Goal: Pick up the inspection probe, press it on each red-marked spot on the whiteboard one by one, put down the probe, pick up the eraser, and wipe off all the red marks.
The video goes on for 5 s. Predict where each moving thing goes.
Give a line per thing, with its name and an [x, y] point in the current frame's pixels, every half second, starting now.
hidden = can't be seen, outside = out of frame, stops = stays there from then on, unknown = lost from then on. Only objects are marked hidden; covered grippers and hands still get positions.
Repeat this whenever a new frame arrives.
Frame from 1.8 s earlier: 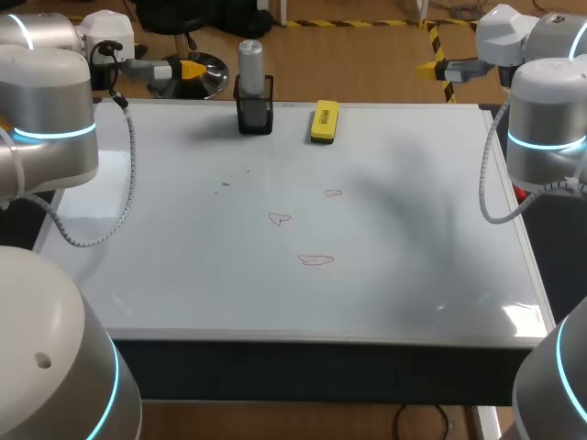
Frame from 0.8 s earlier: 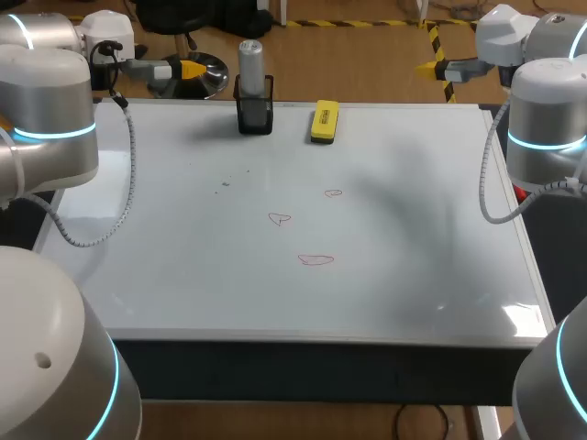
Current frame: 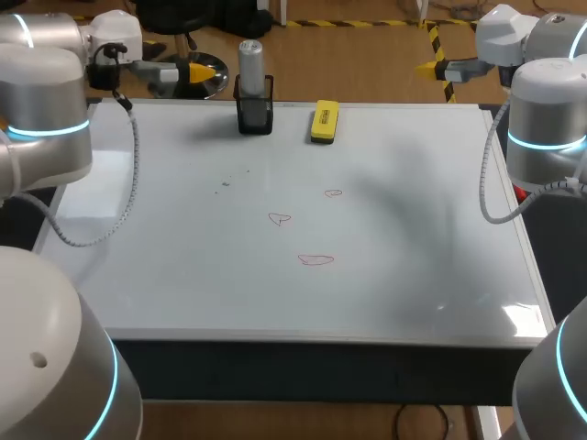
gray cylindrical inspection probe: [253, 83] [253, 83] [253, 83] [253, 83] [253, 83] [253, 83] [256, 85] [255, 84] [255, 68] [251, 48] [247, 31]
robot's left gripper: [187, 58] [211, 60] [234, 62] [247, 65] [261, 66] [270, 67] [271, 69] [268, 65] [268, 49] [262, 27] [262, 7]

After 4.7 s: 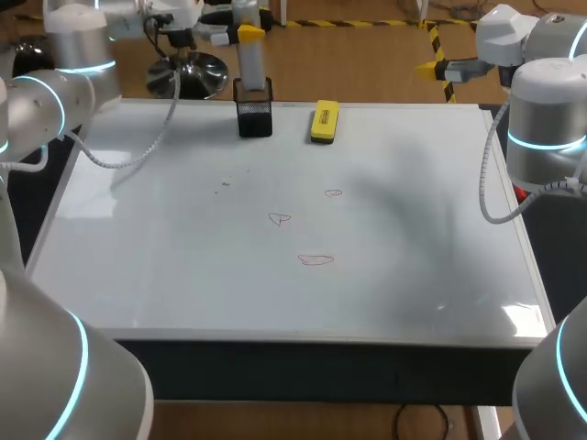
gray cylindrical inspection probe: [249, 41] [246, 26] [206, 41] [171, 67] [155, 91] [152, 100] [151, 101] stops
robot's left gripper: [261, 19] [256, 2] [219, 17] [180, 48] [164, 73] [162, 79] stops
robot's right gripper: [445, 49] [445, 49] [445, 49] [445, 49] [445, 49] [445, 49] [444, 49] [412, 50] [378, 62] [360, 74] [348, 83]

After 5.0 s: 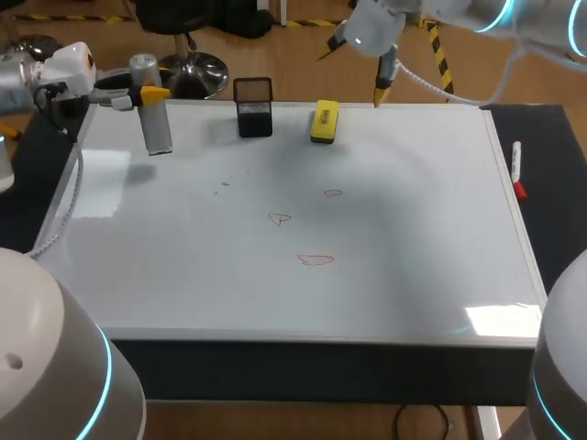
yellow whiteboard eraser: [325, 122] [325, 122] [325, 122] [325, 122] [325, 122] [325, 122] [325, 122] [325, 122] [331, 118] [341, 111] [351, 104]
robot's right gripper: [348, 83] [344, 89] [334, 95] [335, 103] [333, 111] [334, 114] [331, 115] [329, 118] [329, 116] [334, 106] [353, 97]

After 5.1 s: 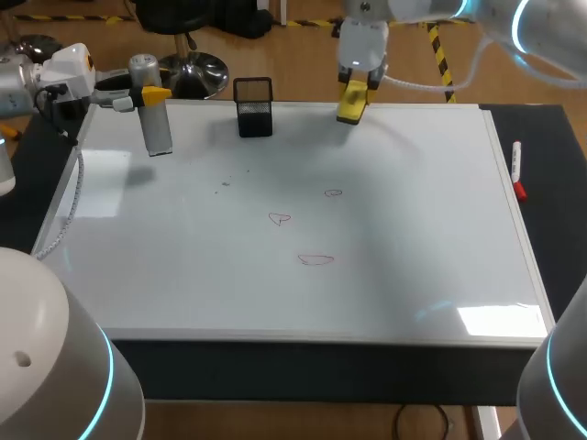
gray cylindrical inspection probe: [151, 104] [151, 104] [151, 104] [151, 104] [151, 104] [155, 106] [180, 114] [226, 133] [255, 152] [271, 164] [275, 171]
yellow whiteboard eraser: [353, 103] [383, 97] [421, 99] [446, 104] stops
robot's left gripper: [162, 81] [162, 81] [162, 81] [162, 81] [162, 81] [162, 81] [191, 91] [243, 115] [269, 132] [284, 144] [289, 153]
robot's right gripper: [358, 96] [389, 91] [429, 93] [454, 99] stops

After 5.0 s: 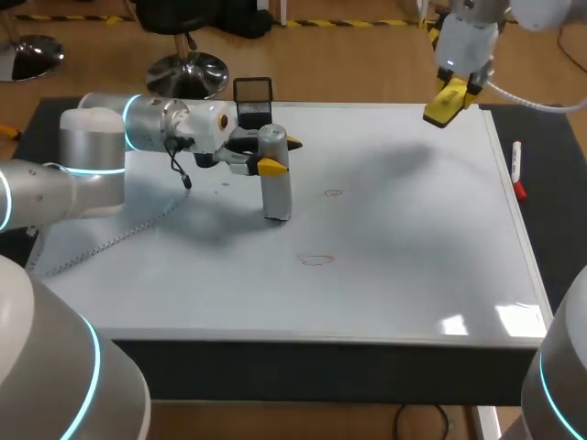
gray cylindrical inspection probe: [275, 171] [276, 172] [273, 169] [259, 148] [221, 129] [183, 111] [163, 104] stops
yellow whiteboard eraser: [448, 103] [448, 103] [448, 103] [448, 103] [448, 103] [448, 103] [448, 103] [445, 103] [414, 116] [364, 138] [315, 160]
robot's left gripper: [289, 153] [290, 156] [290, 152] [272, 129] [223, 97] [184, 83] [173, 82] stops
robot's right gripper: [455, 98] [455, 98] [455, 98] [455, 98] [455, 98] [455, 98] [455, 98] [455, 98] [428, 107] [369, 133] [319, 153]

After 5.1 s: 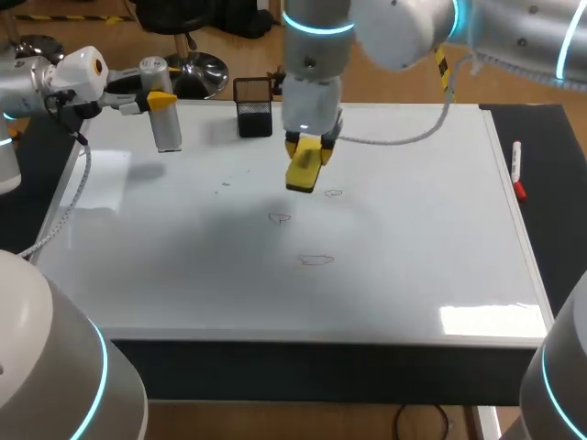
yellow whiteboard eraser: [305, 164] [281, 184] [271, 202] [265, 213] [266, 217] [270, 221] [282, 221] [295, 221] [296, 182] [314, 159] [367, 133]
robot's right gripper: [309, 157] [283, 178] [275, 194] [268, 201] [268, 208] [273, 212] [288, 213] [300, 211] [298, 171] [318, 152] [372, 126]

